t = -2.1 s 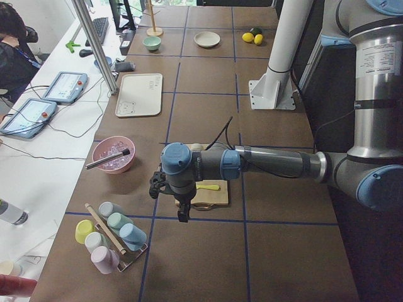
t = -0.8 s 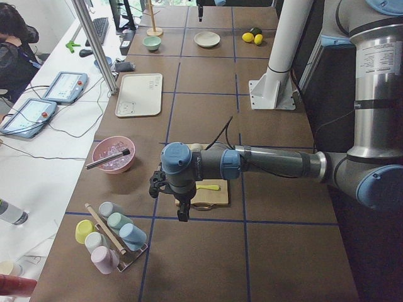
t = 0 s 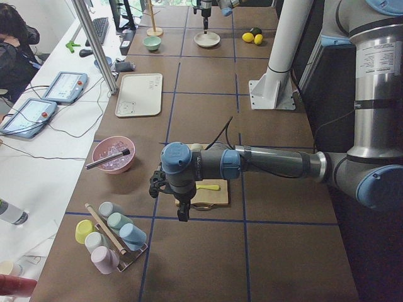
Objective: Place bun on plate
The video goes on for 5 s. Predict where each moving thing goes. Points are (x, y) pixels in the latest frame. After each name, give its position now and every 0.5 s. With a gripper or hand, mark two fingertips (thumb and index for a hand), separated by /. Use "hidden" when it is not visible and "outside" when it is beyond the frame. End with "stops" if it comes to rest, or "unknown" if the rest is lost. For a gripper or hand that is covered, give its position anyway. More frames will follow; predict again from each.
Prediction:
cream round plate: (207, 40) (207, 40) (205, 42) (197, 49) (195, 60) (196, 74) (197, 87) (198, 93) stops
hand on the left: outside outside outside outside outside outside (20, 55)/(21, 62) (22, 53)/(23, 59) (26, 51)/(28, 55) (16, 35)/(15, 36) (8, 24)/(6, 22)
hand on the right: outside outside outside outside outside outside (26, 38)/(30, 42) (28, 41)/(29, 45) (32, 45)/(28, 49) (20, 28)/(17, 27) (13, 17)/(11, 13)
robot's right gripper: (206, 35)/(206, 31) (208, 35)/(208, 33) (206, 35)/(205, 35) (197, 43)/(197, 43) (194, 62)/(194, 62) (197, 77)/(198, 77) (202, 84)/(203, 84) (198, 81)/(201, 77) (187, 60)/(190, 54) (185, 31)/(185, 25) (195, 9)/(193, 3)

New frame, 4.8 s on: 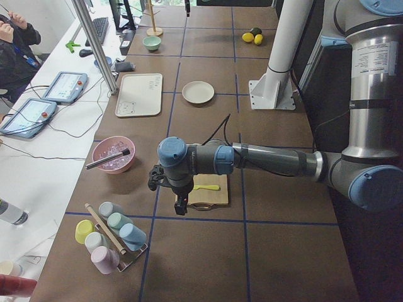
small white bun: hidden hidden hidden hidden (198, 149) (198, 149) (198, 149) (196, 142) (193, 127) (202, 96) (204, 90)
hand on the left: (9, 26)/(7, 24) (6, 22)/(5, 19) (3, 17)/(2, 14) (2, 15)/(1, 12) outside outside (48, 52)/(51, 57) stops
hand on the right: (12, 16)/(9, 13) (15, 17)/(13, 13) (18, 18)/(16, 14) (33, 25)/(33, 21) (59, 39)/(63, 35) (68, 44)/(73, 41) (72, 48)/(78, 44) (74, 49)/(81, 46) stops
robot's left gripper: (185, 212)/(190, 190) (176, 203)/(183, 182) (164, 182)/(173, 163) (179, 161)/(186, 145) (191, 157)/(194, 143) (198, 157)/(200, 143) (198, 155)/(199, 148) (196, 143)/(197, 141) (200, 111)/(200, 110) (204, 91)/(204, 89) (205, 93)/(204, 88)
robot's right gripper: (189, 17)/(188, 11) (202, 5)/outside stops

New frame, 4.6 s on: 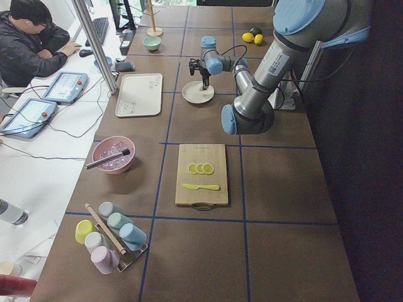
robot's left gripper: (205, 90)/(204, 88) (205, 94)/(204, 87) (205, 94)/(204, 84) (201, 104)/(203, 94) (190, 129)/(197, 117) (172, 170)/(182, 153) (179, 202)/(184, 181) (184, 210)/(187, 188) (189, 219)/(193, 196) (186, 222)/(191, 200) (186, 223)/(191, 200)

